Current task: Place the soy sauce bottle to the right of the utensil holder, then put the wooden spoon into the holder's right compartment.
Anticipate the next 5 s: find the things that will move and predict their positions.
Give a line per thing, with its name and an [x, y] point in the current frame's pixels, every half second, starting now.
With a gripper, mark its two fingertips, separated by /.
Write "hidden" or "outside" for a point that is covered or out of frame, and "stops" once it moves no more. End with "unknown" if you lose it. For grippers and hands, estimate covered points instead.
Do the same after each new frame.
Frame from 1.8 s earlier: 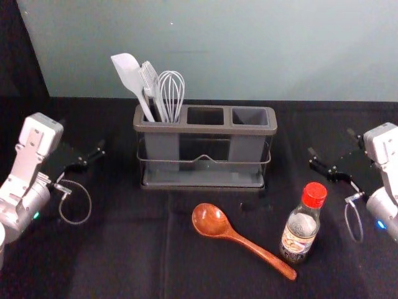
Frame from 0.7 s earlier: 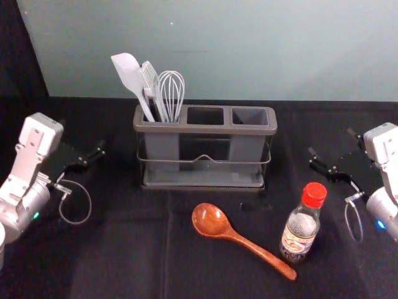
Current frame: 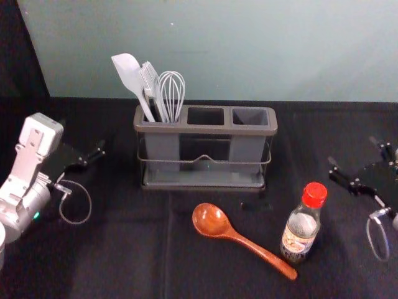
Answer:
soy sauce bottle with red cap: [302, 225] [302, 225] [302, 225] [302, 225] [303, 224] [309, 219] [315, 215] [311, 189] [308, 163] [296, 147] [290, 144]
robot's right gripper: [331, 162]/[369, 142] [353, 187]/[393, 165] [334, 212]/[366, 184] [299, 207]/[330, 177] [282, 204]/[314, 176] [286, 202]/[311, 180] [309, 185]/[322, 174] [320, 153]/[332, 144] [301, 133]/[312, 124] [289, 117]/[301, 109] [283, 113]/[295, 106]

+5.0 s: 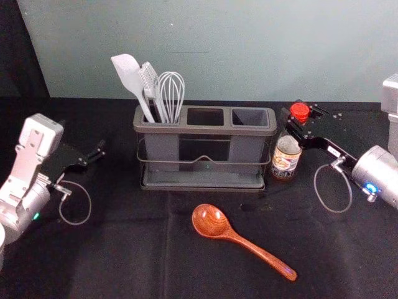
robot's right gripper: [283, 113]/[295, 106] [281, 111]/[292, 104] [280, 111]/[292, 105] [278, 111]/[296, 101] [281, 109]/[313, 90] [277, 163]/[307, 137] [239, 215]/[265, 182] [222, 241]/[245, 208] [222, 240]/[246, 207] [225, 239]/[248, 207] [210, 235]/[233, 204]

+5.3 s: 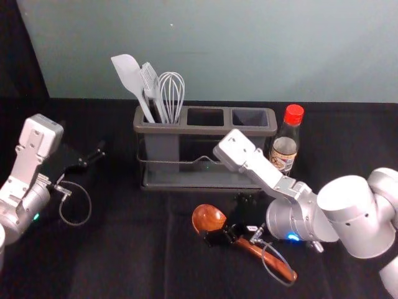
wooden spoon: [238, 237] [238, 237] [238, 237] [238, 237] [238, 239] [246, 241] [266, 233] [294, 207] [289, 164] [289, 155] [291, 137]
robot's right gripper: [204, 235]/[227, 204] [197, 238]/[220, 207] [194, 239]/[217, 208] [194, 240]/[217, 210] [196, 239]/[216, 212] [202, 238]/[221, 212] [227, 241]/[247, 214] [253, 194]/[280, 169] [253, 146]/[285, 120] [251, 143]/[283, 118] [255, 129]/[291, 104]

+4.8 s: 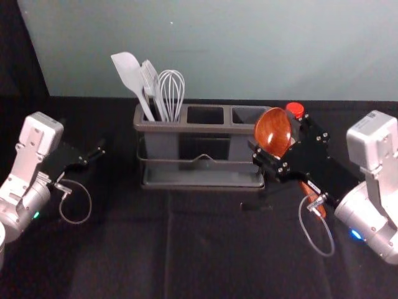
wooden spoon: [289, 156] [295, 109] [283, 65] [273, 50] [256, 44] [243, 49] [241, 66] [241, 84] [241, 100] [241, 108] [243, 113]
robot's right gripper: [251, 143]/[284, 118] [263, 86]/[305, 63] [255, 35]/[296, 18] [248, 20]/[284, 4] [230, 16]/[263, 1] [216, 27]/[248, 11] [215, 42]/[246, 28] [218, 60]/[248, 46] [219, 75]/[249, 62] [220, 83]/[250, 70] [224, 89]/[254, 75]

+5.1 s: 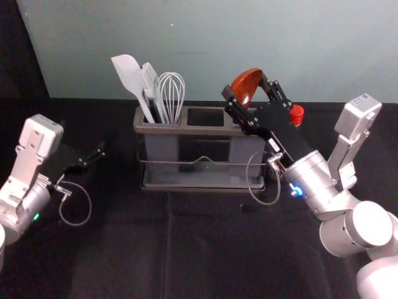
wooden spoon: [243, 114] [247, 113] [255, 127] [257, 130] stops
robot's right gripper: [225, 89]/[255, 76] [231, 90]/[262, 77] [232, 89]/[269, 73] [250, 81]/[290, 65] [276, 112]/[321, 92] [287, 169]/[328, 151] [288, 174]/[329, 156] [291, 187]/[331, 169] [320, 178]/[358, 161] [310, 142]/[346, 124] [302, 121]/[338, 104]

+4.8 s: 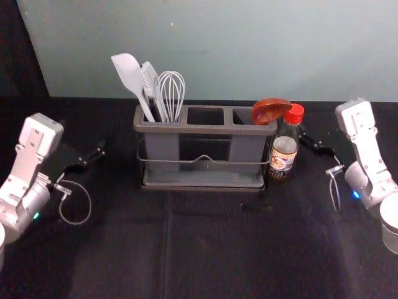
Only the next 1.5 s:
robot's right gripper: [303, 129]/[338, 112] [301, 119]/[338, 103] [306, 131]/[342, 113] [306, 133]/[342, 114]

